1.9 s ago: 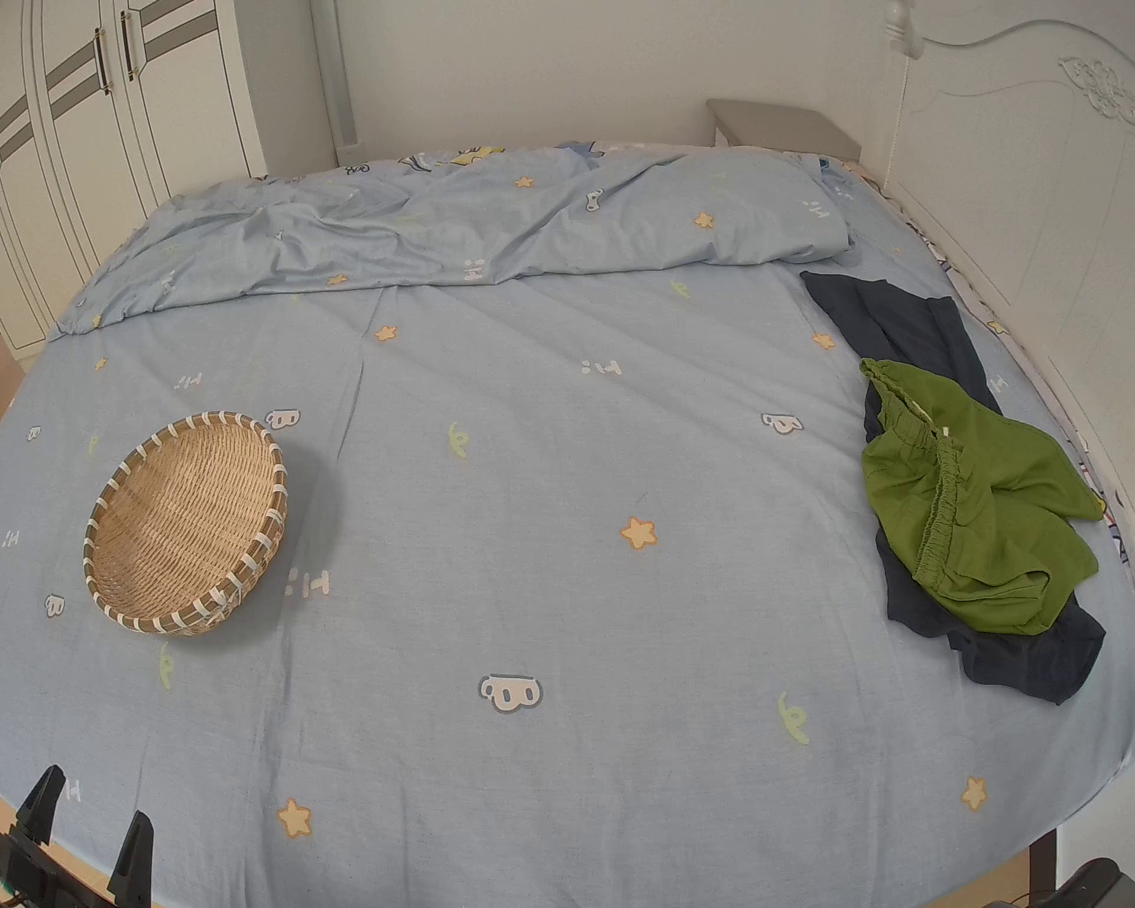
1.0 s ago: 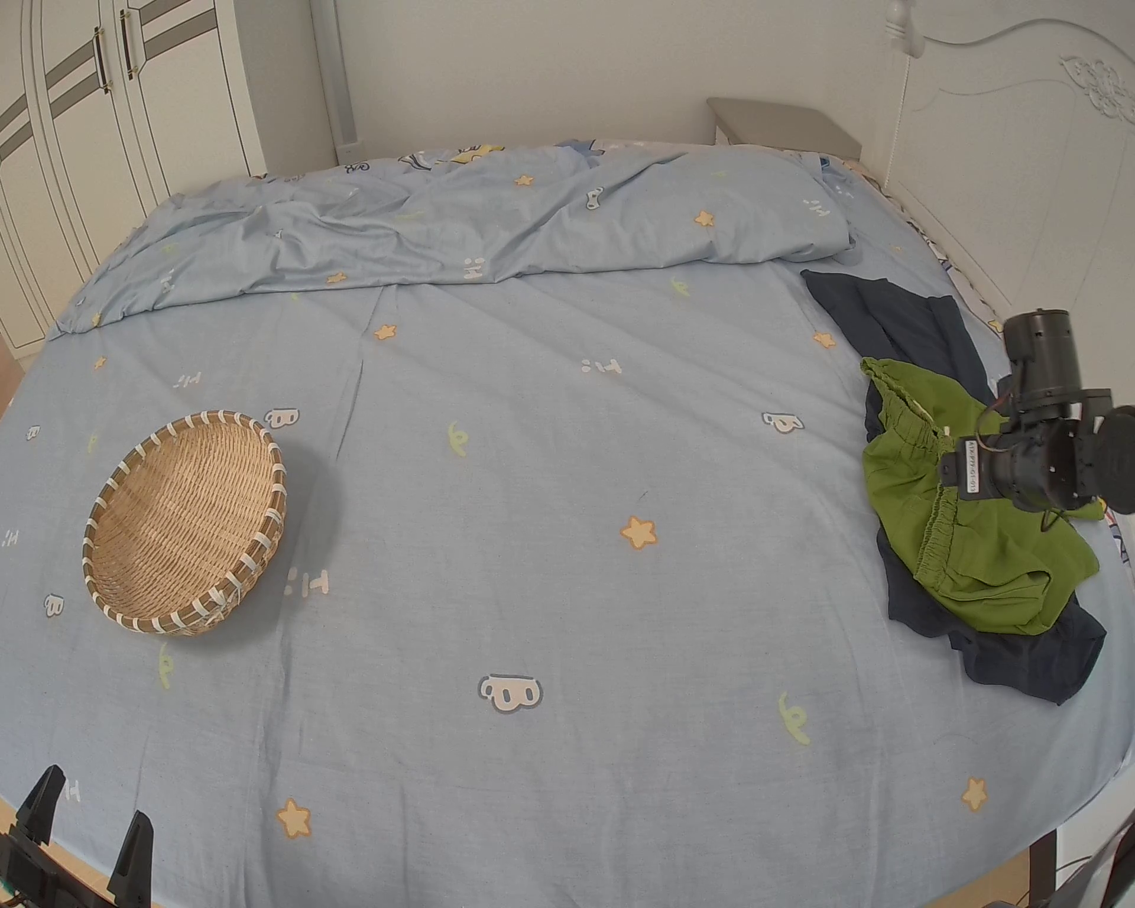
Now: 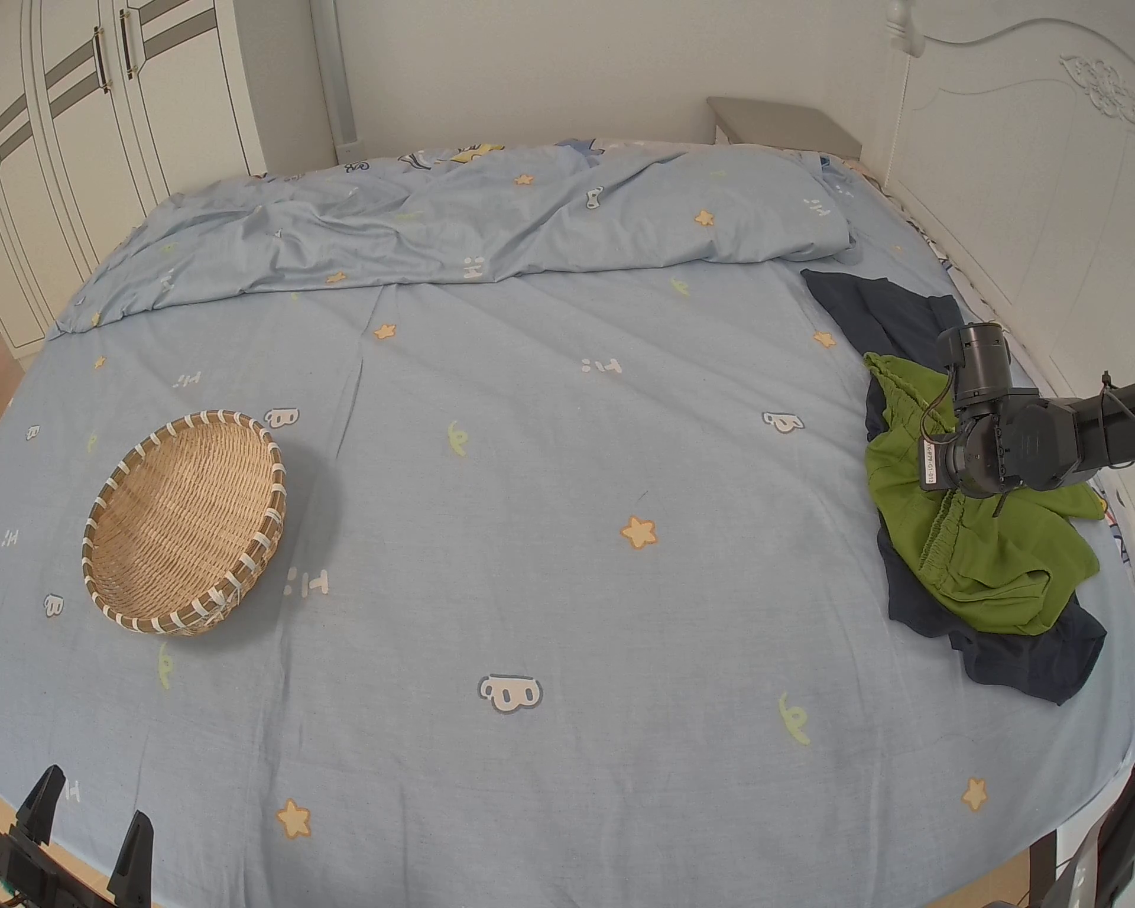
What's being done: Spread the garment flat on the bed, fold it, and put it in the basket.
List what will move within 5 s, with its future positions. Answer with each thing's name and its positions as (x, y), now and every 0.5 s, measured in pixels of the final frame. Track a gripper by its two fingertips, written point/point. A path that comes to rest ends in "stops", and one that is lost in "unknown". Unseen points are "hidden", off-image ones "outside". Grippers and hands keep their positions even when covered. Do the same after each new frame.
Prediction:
green shorts: (975, 500) (977, 497) (974, 500) (886, 547) (798, 594) (724, 632) (710, 637) (699, 640) stops
robot's left gripper: (55, 762)/(136, 809) (55, 762)/(136, 810) (55, 762)/(136, 809) (55, 762)/(136, 809) (56, 762)/(137, 810) (56, 762)/(137, 810) (45, 754)/(124, 804) (56, 688)/(107, 768) (236, 695)/(273, 734) (397, 731)/(453, 735) (434, 784)/(494, 787)
robot's right gripper: (947, 464)/(954, 463) (945, 465)/(953, 464) (893, 454)/(902, 454) (773, 468)/(785, 469) (555, 471)/(570, 472) (453, 577)/(534, 571) (469, 585)/(610, 578) (677, 400)/(783, 457) (809, 479)/(879, 529) (873, 495)/(928, 543) (889, 501)/(941, 548)

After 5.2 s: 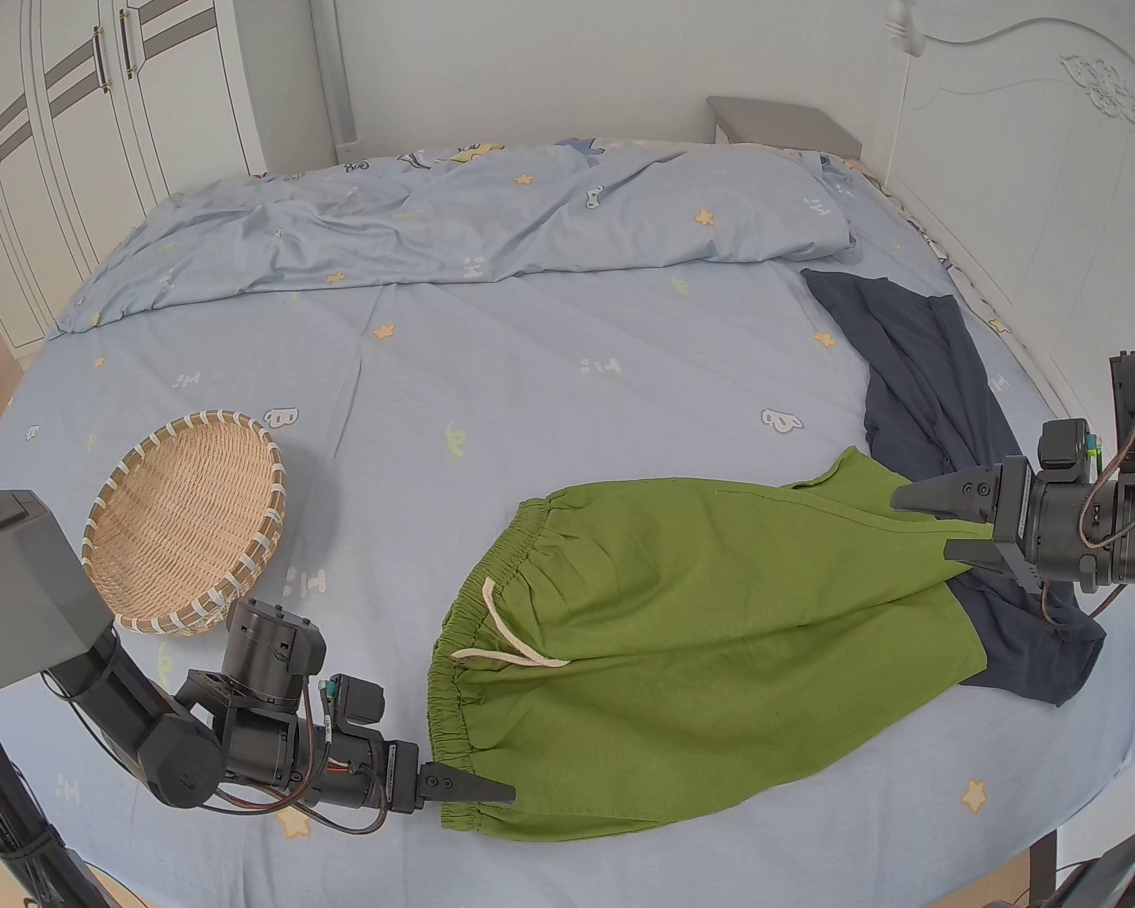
green shorts: (699, 640) (699, 640) (650, 646) (624, 653) (605, 659) (594, 663) (594, 663) (595, 664) (597, 675) (601, 713) (602, 721)
robot's left gripper: (445, 783)/(504, 787) (474, 779)/(493, 777) (396, 758)/(401, 755) (314, 751)/(317, 747) (307, 755)/(310, 751) (308, 758)/(311, 755) (308, 758)/(312, 755) (309, 758)/(312, 755) (307, 768)/(311, 765) (290, 801)/(294, 800) (290, 812)/(294, 811)
robot's right gripper: (888, 503)/(941, 549) (888, 506)/(940, 552) (876, 546)/(927, 588) (886, 708)/(937, 717) (861, 745)/(907, 749) (836, 755)/(879, 761) (823, 753)/(858, 764) (839, 747)/(842, 749) (852, 772)/(855, 774) (887, 807)/(890, 807) (885, 829)/(889, 829)

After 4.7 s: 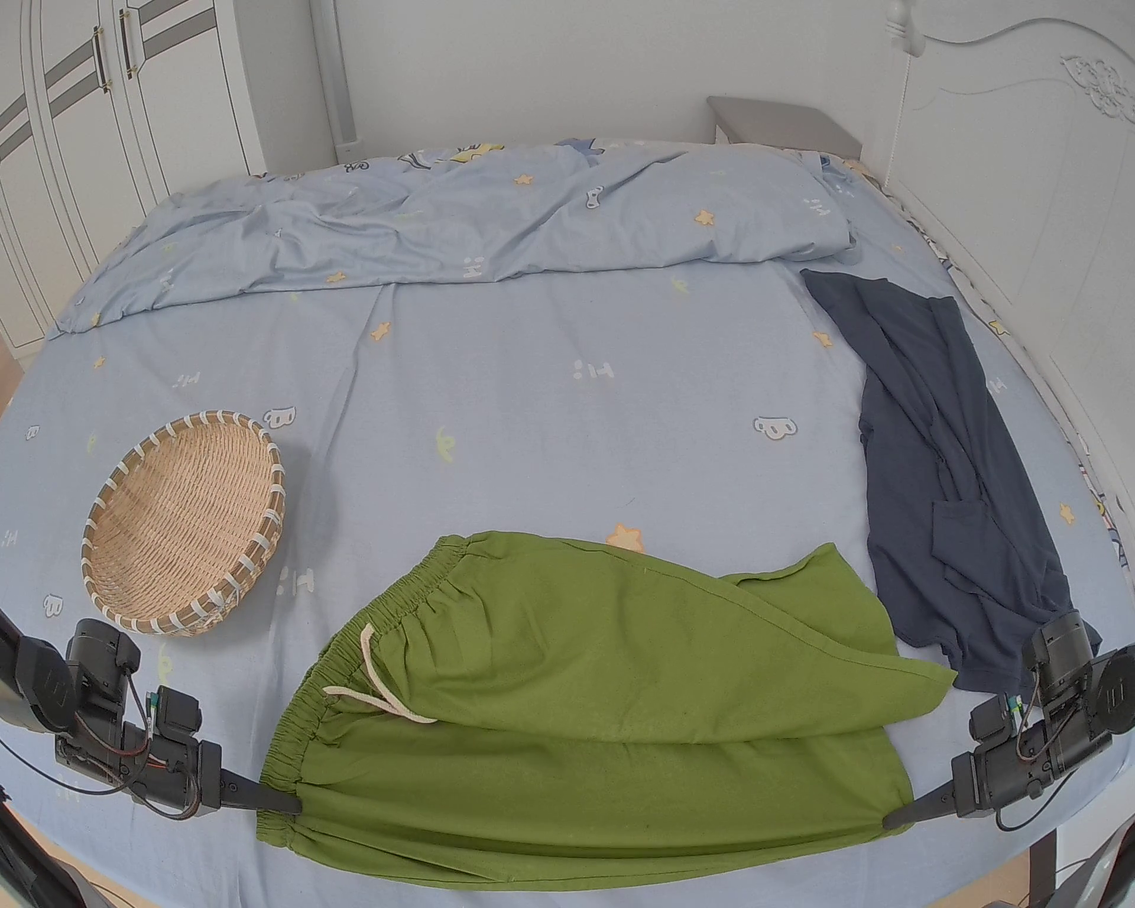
robot's left gripper: (284, 798)/(288, 797) (291, 822)/(305, 820) (266, 807)/(303, 800) (217, 678)/(255, 670) (304, 525)/(351, 495) (381, 547)/(438, 516) (407, 565)/(471, 538) (447, 563)/(452, 561) (397, 530)/(402, 527) (360, 522)/(365, 518) (361, 523)/(366, 520)
robot's right gripper: (887, 821)/(891, 821) (880, 829)/(893, 829) (873, 814)/(912, 811) (922, 707)/(959, 700) (937, 585)/(970, 579) (920, 590)/(953, 579) (916, 596)/(950, 584) (915, 600)/(950, 588) (912, 599)/(948, 588) (903, 630)/(943, 628) (871, 627)/(913, 631)

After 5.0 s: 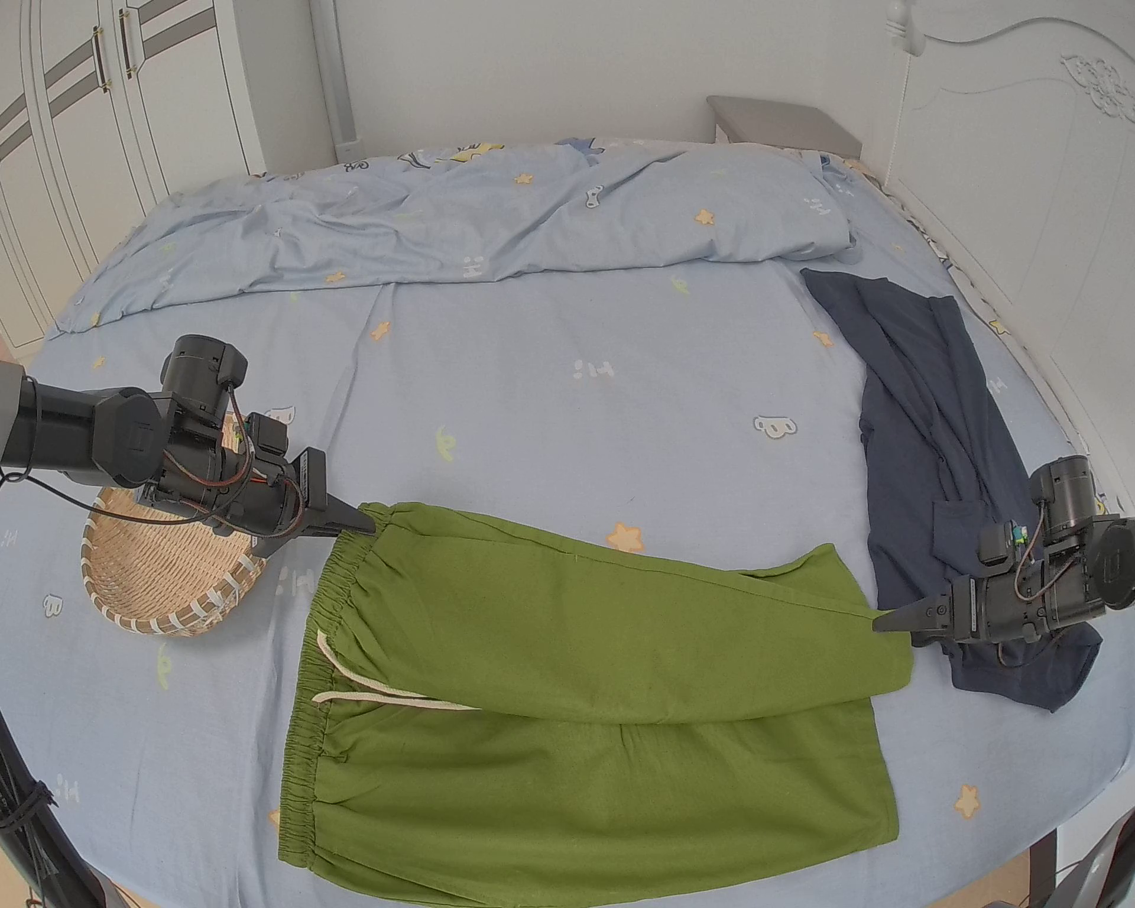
green shorts: (582, 706) (582, 706) (582, 706) (584, 705) (587, 696) (590, 676) (594, 656) (592, 631) (591, 619) (584, 605) (584, 623)
robot's left gripper: (361, 523)/(366, 520) (362, 524)/(367, 520) (362, 524)/(367, 521) (358, 525)/(363, 522) (350, 524)/(355, 521) (336, 502)/(341, 499) (315, 468)/(320, 466) (302, 447)/(306, 445) (302, 441)/(306, 439) (296, 432)/(300, 430) (296, 433)/(312, 426)
robot's right gripper: (871, 627)/(913, 631) (858, 634)/(900, 639) (878, 638)/(881, 638) (889, 616)/(891, 617) (912, 594)/(913, 593) (935, 580)/(936, 579) (881, 460)/(883, 460) (831, 387)/(834, 387) (794, 347)/(797, 348) (783, 340)/(787, 341) (764, 367)/(782, 369)

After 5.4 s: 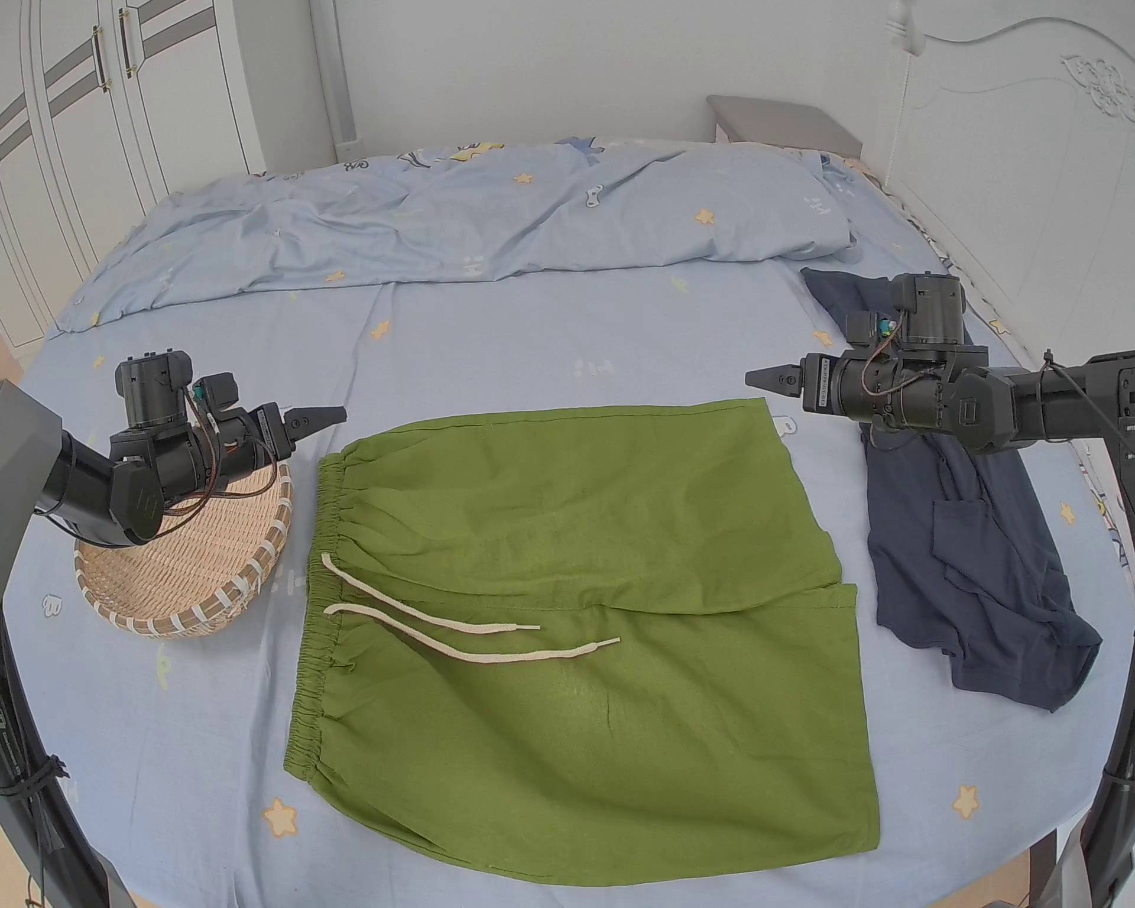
robot's left gripper: (286, 430)/(335, 410) (273, 467)/(321, 435) (274, 722)/(303, 687) (284, 782)/(316, 760) (296, 758)/(327, 734) (320, 742)/(322, 739) (287, 778)/(290, 776) stops
robot's right gripper: (743, 382)/(804, 388) (791, 436)/(851, 453) (841, 649)/(896, 655) (861, 667)/(910, 667) (864, 665)/(910, 665) (864, 666)/(911, 666) (865, 739)/(913, 733) (859, 844)/(903, 831) (832, 839)/(878, 824) (813, 848)/(854, 838) (825, 845)/(839, 842)

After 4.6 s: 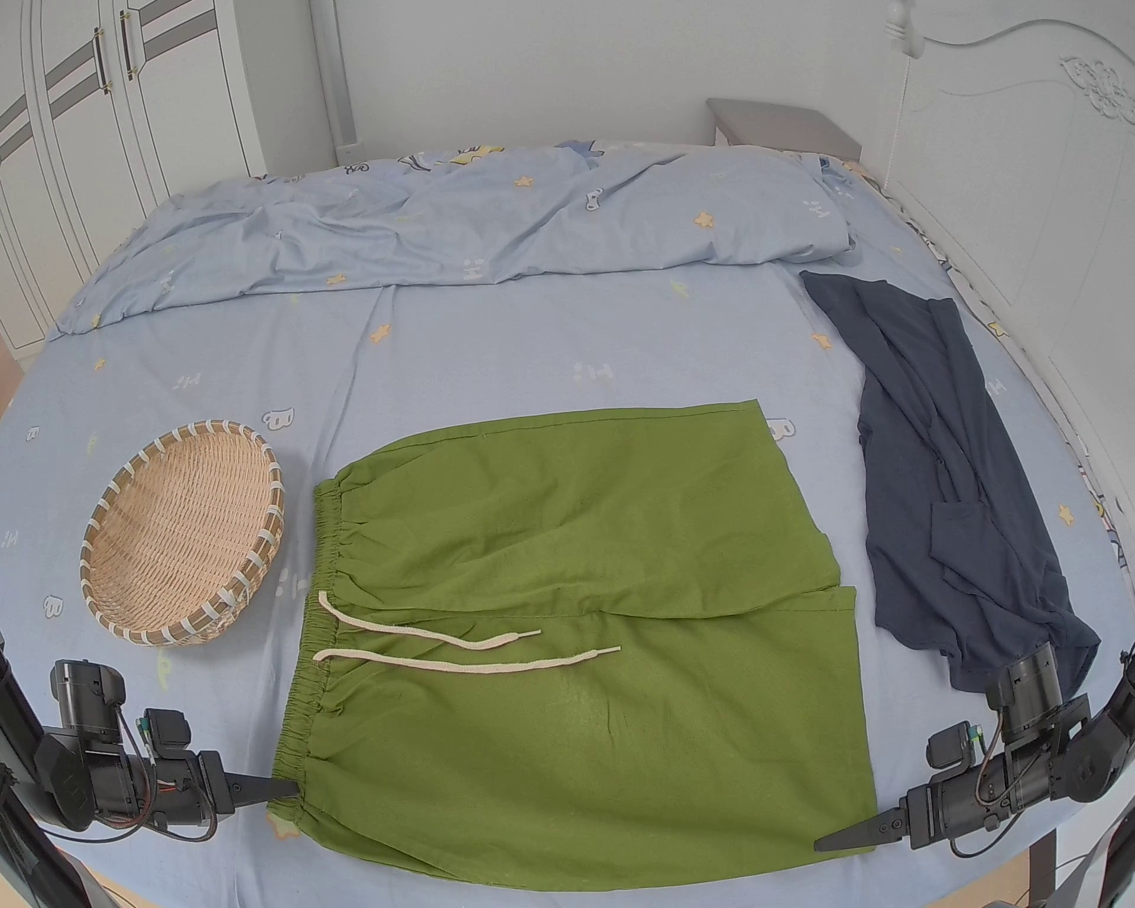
green shorts: (580, 647) (582, 649) (581, 648) (580, 646) (585, 616) (594, 568) (595, 534) (591, 526) (581, 509) (573, 509) (568, 514)
robot's left gripper: (287, 785)/(290, 783) (284, 784)/(287, 782) (283, 809)/(286, 808) (277, 786)/(279, 784) (250, 659)/(253, 654) (253, 537)/(255, 531) (266, 510)/(269, 504) (258, 494)/(261, 488) (257, 469)/(260, 463) (264, 462)/(267, 456) (273, 466)/(276, 461)
robot's right gripper: (810, 848)/(849, 839) (832, 850)/(837, 850) (851, 878)/(855, 877) (865, 836)/(869, 836) (907, 687)/(910, 688) (934, 547)/(937, 551) (903, 463)/(907, 468) (861, 408)/(866, 413) (828, 359)/(833, 364) (804, 362)/(808, 366) (787, 384)/(791, 387)

